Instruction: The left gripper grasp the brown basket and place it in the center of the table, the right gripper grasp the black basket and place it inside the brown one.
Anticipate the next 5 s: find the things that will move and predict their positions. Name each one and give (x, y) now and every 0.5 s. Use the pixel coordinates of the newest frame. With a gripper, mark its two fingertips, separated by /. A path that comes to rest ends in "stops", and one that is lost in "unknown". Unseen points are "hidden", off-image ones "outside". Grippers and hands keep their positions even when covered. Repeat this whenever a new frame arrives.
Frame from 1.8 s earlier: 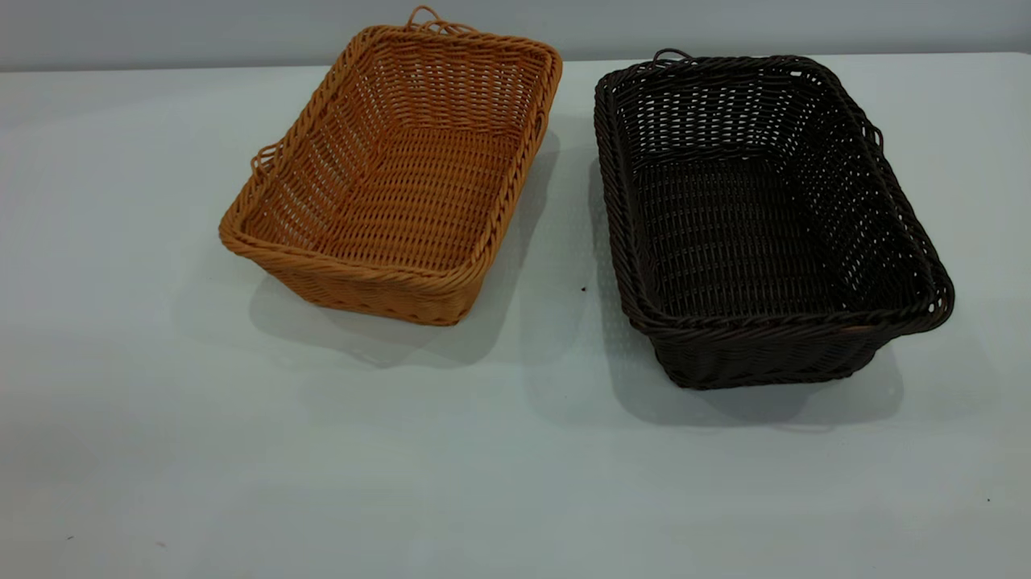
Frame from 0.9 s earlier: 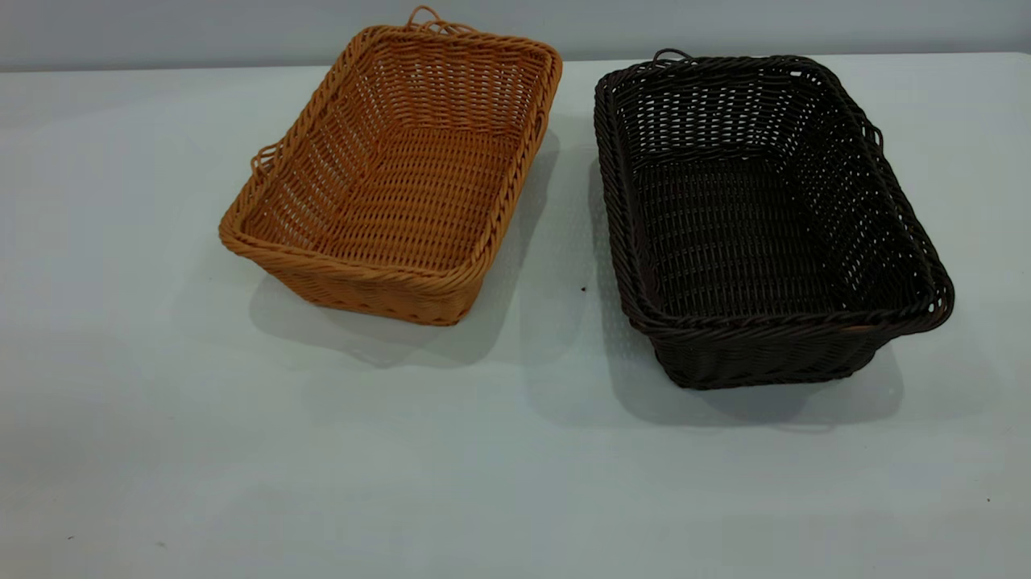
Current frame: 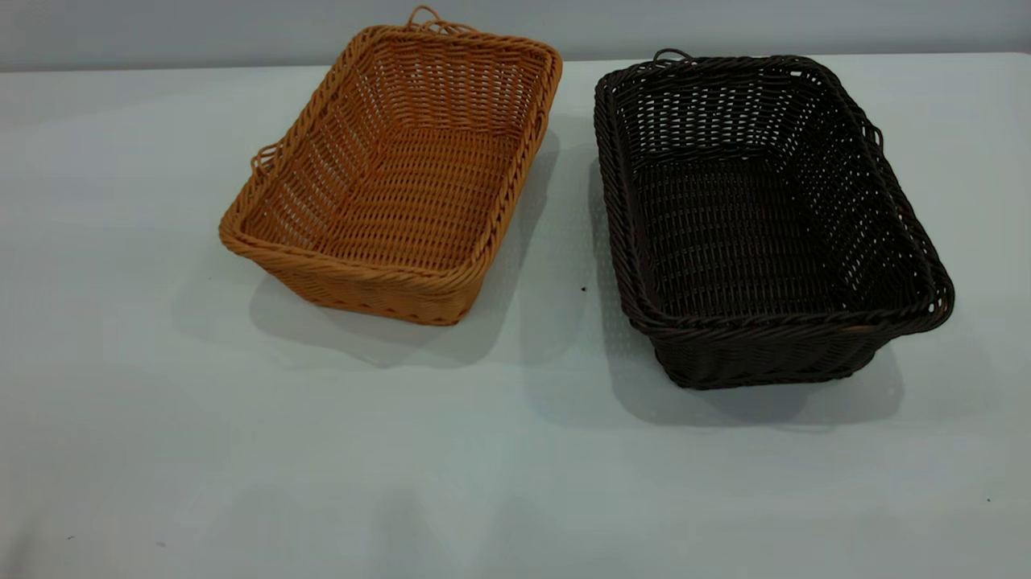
brown wicker basket: (396, 179) (396, 178) (396, 177) (375, 127) (348, 62) (326, 11) (340, 27) (381, 99) (468, 238) (508, 256) (512, 256)
black wicker basket: (764, 219) (764, 219) (764, 219) (764, 219) (764, 219) (763, 218) (753, 210) (822, 135) (945, 25) (928, 24) (874, 36)
robot's left gripper: outside outside (237, 51)/(294, 57) (298, 130)/(347, 138) (327, 135)/(335, 136) outside outside outside (484, 150)/(483, 158) (529, 150)/(528, 187) outside/(523, 26)
robot's right gripper: outside outside outside outside (843, 160)/(926, 227) (726, 302)/(791, 374) (755, 318)/(795, 358) (1001, 178)/(1008, 186) outside outside outside

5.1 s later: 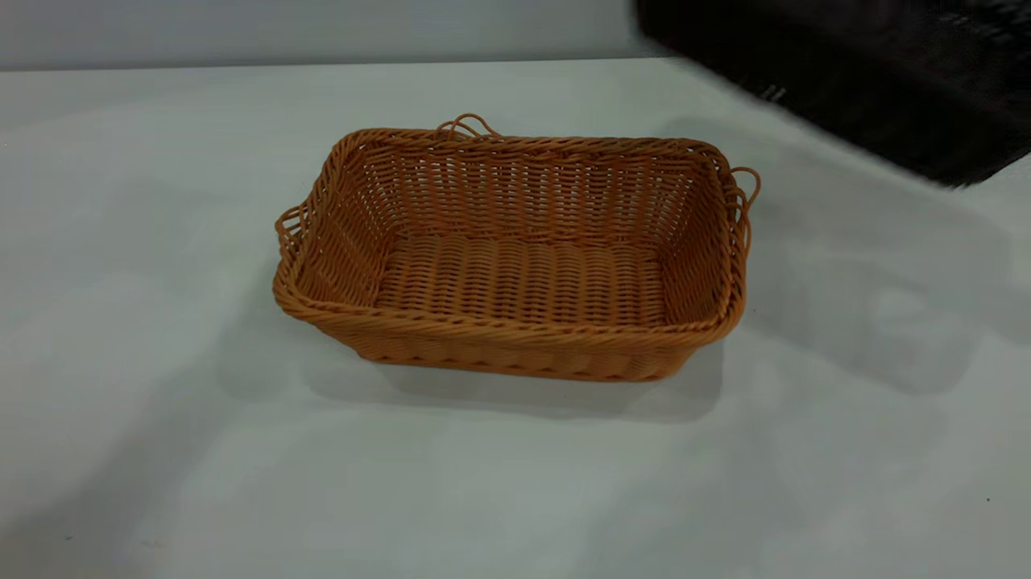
black wicker basket: (863, 39) (578, 108) (541, 163) (525, 196) stops
robot's right gripper: outside (818, 97)/(825, 105) (715, 154)/(723, 159) (698, 165)/(734, 186) outside outside stops

